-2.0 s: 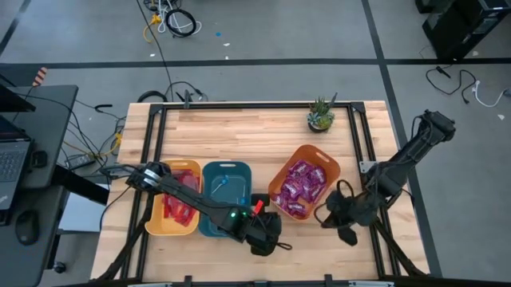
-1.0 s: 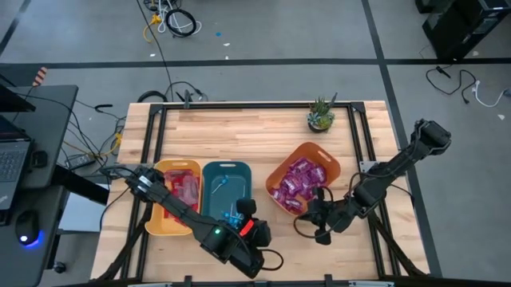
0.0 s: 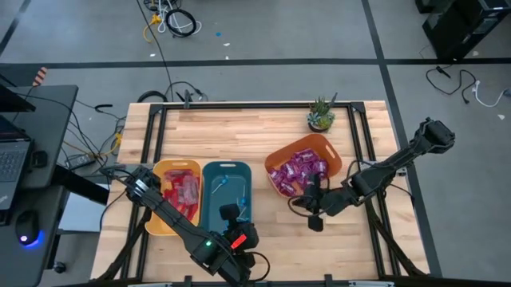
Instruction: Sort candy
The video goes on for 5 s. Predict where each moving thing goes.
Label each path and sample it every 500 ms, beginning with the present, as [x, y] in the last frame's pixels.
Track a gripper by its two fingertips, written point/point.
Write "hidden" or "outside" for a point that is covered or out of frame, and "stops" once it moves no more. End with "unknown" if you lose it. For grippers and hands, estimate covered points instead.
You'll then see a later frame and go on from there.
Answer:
orange bin with purple candy: [303, 166] [303, 166] [303, 166] [303, 166] [302, 166] [295, 168] [286, 171] stops
robot's left gripper: [253, 223]/[253, 224] [251, 226]/[251, 226] [250, 226]/[250, 226] [250, 226]/[250, 226] [250, 226]/[250, 226] [250, 226]/[250, 226] [251, 226]/[251, 226] [251, 226]/[251, 226] [254, 226]/[254, 226] [255, 231]/[255, 231] [254, 236]/[254, 236]
robot's right gripper: [292, 204]/[292, 204] [310, 180]/[310, 180] [323, 155]/[323, 155] [338, 150]/[338, 150] [341, 156]/[341, 156] [334, 168]/[334, 168] [325, 182]/[325, 182] [330, 163]/[330, 163] [316, 142]/[316, 142] [307, 141]/[307, 141] [306, 145]/[306, 145]

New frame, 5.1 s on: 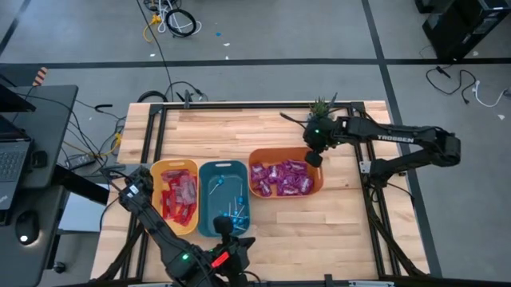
orange bin with purple candy: [286, 171] [286, 183] [286, 194] [287, 204] [292, 206] [296, 208] [299, 210] [299, 210] [298, 209] [294, 209] [291, 208]
robot's left gripper: [254, 237]/[254, 237] [253, 238]/[253, 238] [253, 238]/[253, 238] [253, 241]/[253, 241] [253, 241]/[253, 241] [252, 242]/[252, 242] [252, 242]/[252, 242] [252, 242]/[252, 242] [252, 242]/[252, 242] [252, 242]/[252, 242] [234, 265]/[234, 265]
robot's right gripper: [307, 147]/[307, 147] [318, 161]/[318, 161] [322, 179]/[322, 179] [328, 201]/[328, 201] [321, 224]/[321, 224] [318, 242]/[318, 242] [313, 235]/[313, 235] [342, 206]/[342, 206] [339, 221]/[339, 221] [329, 220]/[329, 220] [330, 213]/[330, 213]

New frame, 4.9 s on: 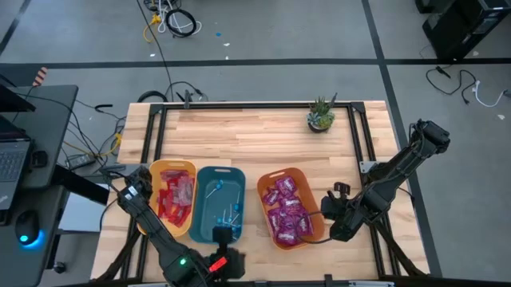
orange bin with purple candy: [291, 208] [291, 208] [291, 208] [291, 208] [291, 208] [289, 209] [285, 209] [280, 209] [280, 209] [277, 209] [275, 210]
robot's left gripper: [245, 254]/[245, 254] [217, 265]/[217, 265] [222, 250]/[222, 250] [224, 243]/[224, 243] [226, 239]/[226, 239] [230, 250]/[230, 250] [233, 248]/[233, 248] stops
robot's right gripper: [326, 215]/[326, 215] [336, 219]/[336, 219] [333, 219]/[333, 219] [333, 219]/[333, 219] [332, 217]/[332, 217] [325, 204]/[325, 204] [310, 205]/[310, 205] [306, 205]/[306, 205] [314, 223]/[314, 223] [307, 225]/[307, 225] [306, 229]/[306, 229]

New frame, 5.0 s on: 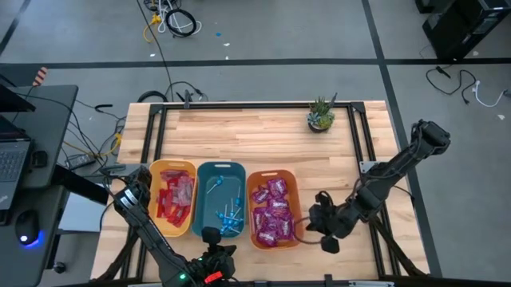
orange bin with purple candy: [275, 210] [275, 210] [273, 206] [272, 201] stops
robot's left gripper: [235, 246]/[235, 246] [236, 246]/[236, 246] [236, 246]/[236, 246] [236, 246]/[236, 246] [235, 244]/[235, 244] [223, 252]/[223, 252] [220, 246]/[220, 246] [221, 247]/[221, 247] [222, 246]/[222, 246] [217, 248]/[217, 248] [210, 257]/[210, 257]
robot's right gripper: [306, 229]/[306, 229] [309, 248]/[309, 248] [298, 243]/[298, 243] [295, 236]/[295, 236] [297, 238]/[297, 238] [314, 211]/[314, 211] [300, 215]/[300, 215] [298, 217]/[298, 217] [306, 197]/[306, 197] [304, 186]/[304, 186] [300, 202]/[300, 202]

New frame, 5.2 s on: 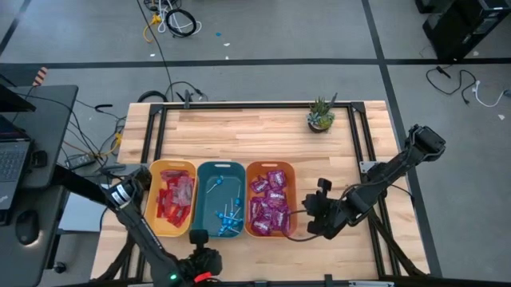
robot's left gripper: [217, 253]/[217, 253] [225, 242]/[225, 242] [230, 241]/[230, 241] [232, 238]/[232, 238] [235, 231]/[235, 231] [239, 233]/[239, 233] [219, 242]/[219, 242] [184, 267]/[184, 267] [175, 251]/[175, 251] [183, 241]/[183, 241] [190, 251]/[190, 251]
robot's right gripper: [302, 204]/[302, 204] [307, 226]/[307, 226] [299, 239]/[299, 239] [294, 230]/[294, 230] [296, 223]/[296, 223] [296, 222]/[296, 222] [299, 227]/[299, 227] stops

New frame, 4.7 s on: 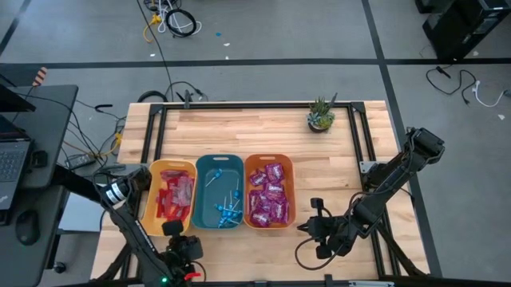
orange bin with purple candy: [269, 191] [269, 191] [269, 191] [269, 191] [269, 191] [269, 191] [269, 191] [272, 191] [278, 190] [285, 188] [288, 187]
teal bin with blue lollipops: [218, 191] [218, 191] [218, 191] [218, 191] [218, 191] [218, 191] [218, 191] [221, 190] [228, 188] [235, 187] [238, 187]
yellow bin with red candy: [168, 198] [168, 198] [168, 198] [168, 198] [168, 198] [168, 198] [168, 198] [170, 197] [177, 198] [184, 199] [187, 199]
robot's left gripper: [188, 238]/[188, 238] [201, 247]/[201, 247] [204, 237]/[204, 237] [179, 215]/[179, 215] [185, 214]/[185, 214] [189, 210]/[189, 210] [190, 205]/[190, 205] [194, 202]/[194, 202] [202, 200]/[202, 200] [210, 199]/[210, 199] [210, 202]/[210, 202]
robot's right gripper: [298, 228]/[298, 228] [298, 228]/[298, 228] [298, 228]/[298, 228] [298, 230]/[298, 230] [298, 230]/[298, 230] [298, 230]/[298, 230] [298, 230]/[298, 230] [298, 231]/[298, 231] [298, 231]/[298, 231] [298, 230]/[298, 230] [303, 209]/[303, 209]

